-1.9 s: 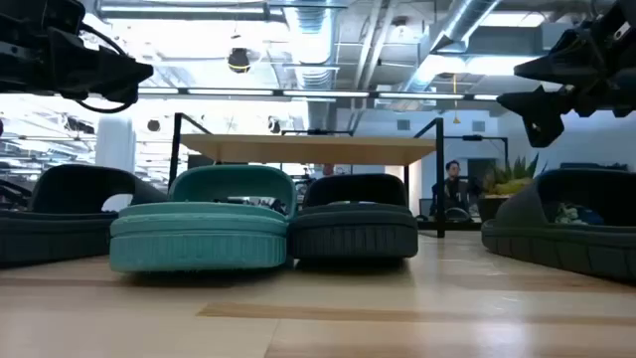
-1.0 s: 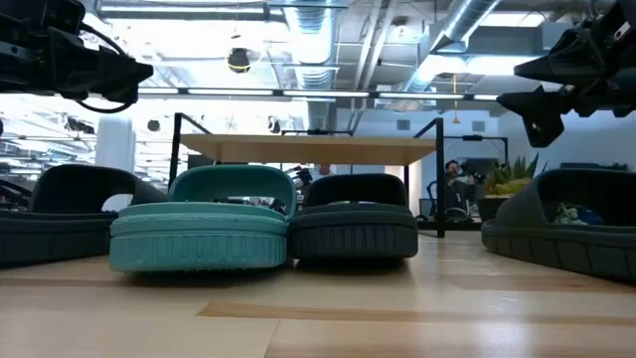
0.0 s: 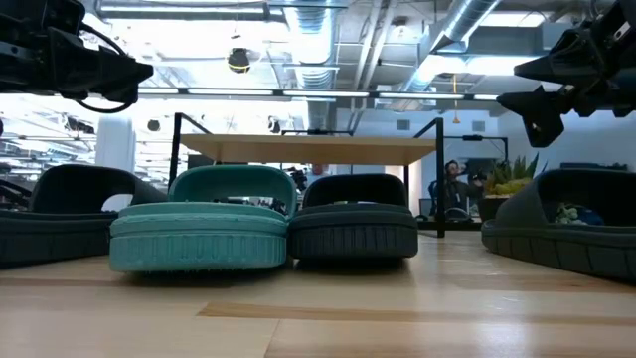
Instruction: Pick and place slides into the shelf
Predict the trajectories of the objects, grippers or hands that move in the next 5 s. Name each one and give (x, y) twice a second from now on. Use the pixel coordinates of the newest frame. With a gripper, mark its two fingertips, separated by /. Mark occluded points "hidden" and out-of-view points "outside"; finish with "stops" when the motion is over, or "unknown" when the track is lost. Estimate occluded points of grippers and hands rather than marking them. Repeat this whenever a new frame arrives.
robot's left gripper: (152, 72)/(140, 69) (152, 73)/(140, 69) (165, 69)/(158, 55) (166, 41)/(160, 24) (166, 44)/(161, 27) (161, 38)/(154, 19) (165, 66)/(160, 49) (146, 22)/(135, 2) outside (149, 17)/outside outside
robot's right gripper: (510, 75)/(494, 100) (510, 75)/(494, 100) (510, 75)/(494, 100) (507, 40)/(494, 76) (502, 45)/(492, 81) (504, 22)/(491, 57) (499, 38)/(490, 72) outside/(480, 12) outside outside outside

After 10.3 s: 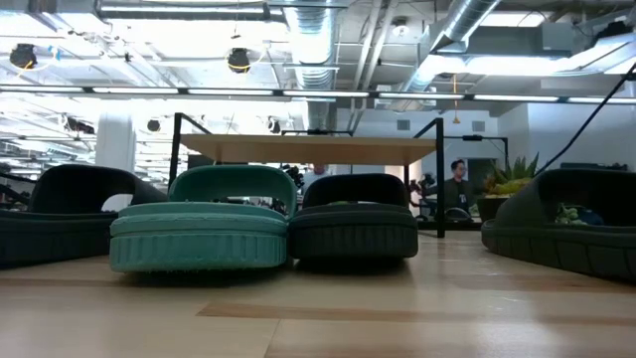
black slide sandal: hidden hidden hidden hidden hidden hidden (6, 178) (10, 151) (14, 124) (23, 82) (102, 46)

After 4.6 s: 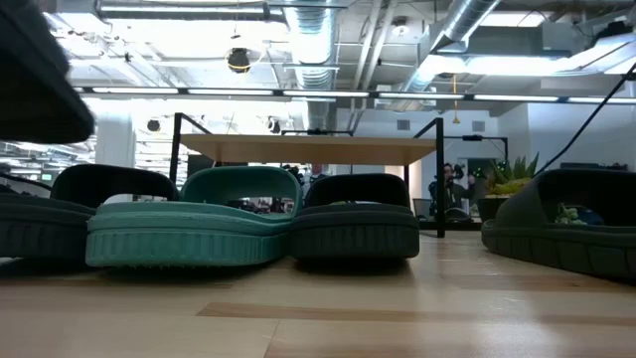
black slide sandal: (24, 80) (121, 38) (227, 20) (235, 40) (242, 61) (238, 85) (242, 101) (240, 103) (235, 106) stops
robot's left gripper: outside outside outside (246, 29)/(246, 29) (256, 50)/(256, 50) (251, 76)/(251, 76) (253, 88)/(253, 88) (252, 94)/(252, 94) (248, 97)/(248, 97) (244, 100)/(244, 100) (236, 107)/(236, 107)

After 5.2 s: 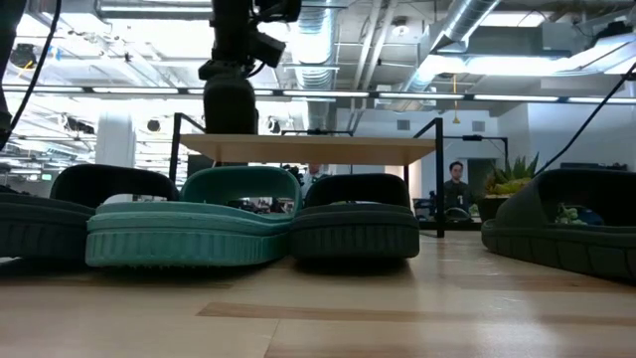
black slide sandal: (231, 107) (224, 112) (222, 116) stops
robot's left gripper: (237, 105)/(237, 105) (236, 109)/(236, 109) (234, 111)/(234, 111) (227, 111)/(223, 114) (227, 111)/(222, 114) (226, 109)/(221, 112) (222, 89)/(217, 91) (207, 42)/(203, 43) outside outside outside

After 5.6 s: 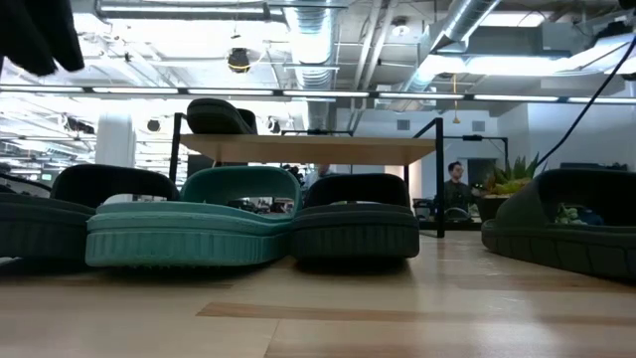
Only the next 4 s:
black slide sandal: (79, 215) (79, 215) (79, 215) (79, 215) (79, 215) (79, 214) (78, 210) (80, 194) (93, 132)
robot's left gripper: (76, 76)/(54, 85) (81, 127)/(65, 139) (105, 116)/(95, 130) (116, 158)/(113, 173) (123, 163)/(116, 179) (122, 171)/(115, 183) (134, 177)/(129, 187) (149, 176)/(148, 177) (149, 138)/(149, 138)

